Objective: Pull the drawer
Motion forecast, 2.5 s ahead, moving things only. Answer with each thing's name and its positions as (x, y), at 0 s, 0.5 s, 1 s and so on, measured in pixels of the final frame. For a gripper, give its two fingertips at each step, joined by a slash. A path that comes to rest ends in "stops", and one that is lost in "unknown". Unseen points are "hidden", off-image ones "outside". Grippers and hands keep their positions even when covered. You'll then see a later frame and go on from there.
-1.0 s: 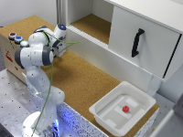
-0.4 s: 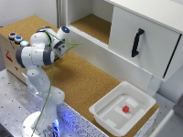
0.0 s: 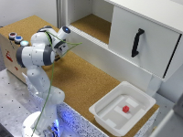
wooden drawer with black handle: hidden (37, 49) (39, 51) (42, 53) (45, 55) (48, 57)
gripper: (56, 52)/(54, 50) (57, 53)/(55, 51) (59, 54)/(58, 52) (63, 57)/(61, 55) (66, 59)/(64, 57) (69, 61)/(68, 59)

